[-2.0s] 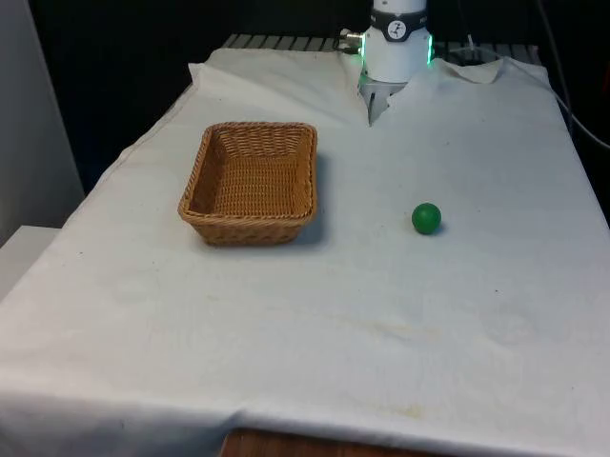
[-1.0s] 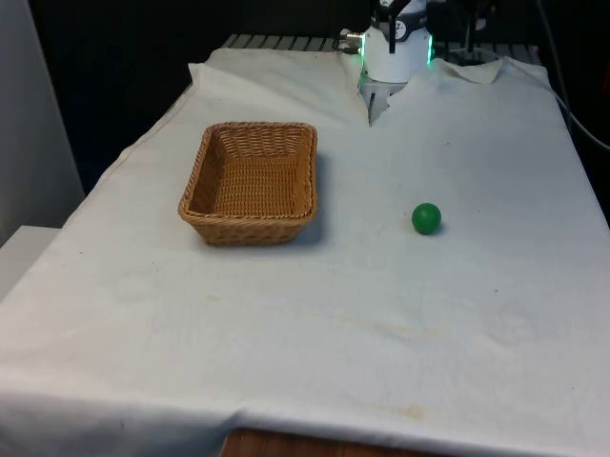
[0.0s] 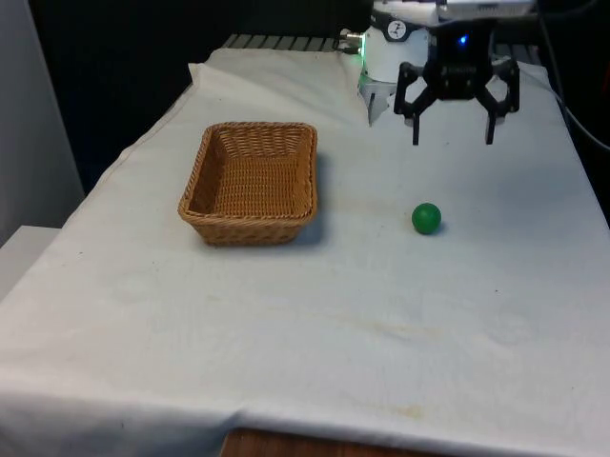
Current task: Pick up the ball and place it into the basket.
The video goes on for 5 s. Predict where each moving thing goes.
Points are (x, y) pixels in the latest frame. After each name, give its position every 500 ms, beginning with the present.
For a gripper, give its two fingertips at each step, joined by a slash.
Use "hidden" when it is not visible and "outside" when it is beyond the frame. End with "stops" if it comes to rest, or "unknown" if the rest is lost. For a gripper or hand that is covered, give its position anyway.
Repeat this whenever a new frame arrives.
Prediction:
green ball: (426, 218) (426, 218) (426, 218) (426, 218) (431, 213) (437, 199) (432, 168) (408, 137) (371, 124) (333, 135) (299, 141)
black two-finger gripper: (416, 144)/(489, 143) (416, 174)/(485, 174) (407, 200)/(473, 200) (401, 220)/(465, 219) (415, 228)/(448, 228) (421, 219)/(448, 218) (417, 191)/(445, 189) (392, 161)/(421, 159) (356, 149)/(386, 147) (320, 159)/(347, 157) (287, 162)/(314, 162)

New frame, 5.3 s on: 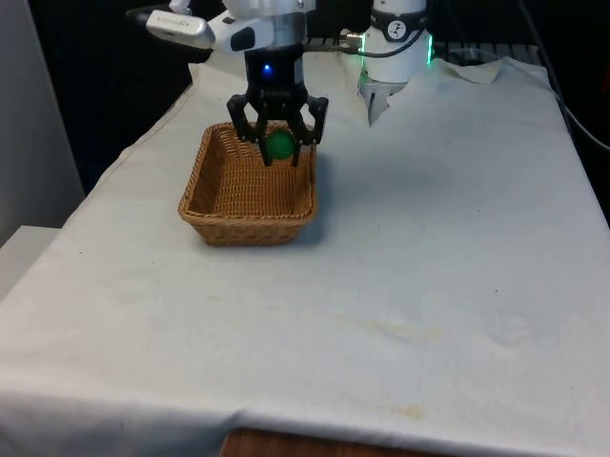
green ball: (279, 144) (252, 147) (239, 164) (232, 175) (226, 185) (220, 195) stops
black two-finger gripper: (268, 165)/(295, 165) (242, 166)/(266, 169) (229, 183)/(254, 185) (225, 175)/(259, 179) (222, 161)/(268, 166) (219, 147)/(277, 152) (249, 129)/(310, 133) (275, 130)/(338, 131) (303, 127)/(369, 124) (333, 120)/(403, 114) (366, 111)/(440, 102)

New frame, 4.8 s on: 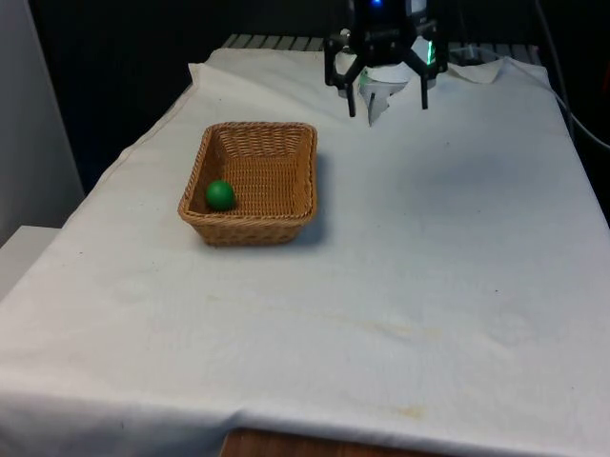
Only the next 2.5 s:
black two-finger gripper: (353, 115)/(425, 108) (387, 106)/(461, 94) (397, 84)/(469, 69) (397, 70)/(468, 56) (383, 69)/(453, 61) (369, 68)/(439, 66)

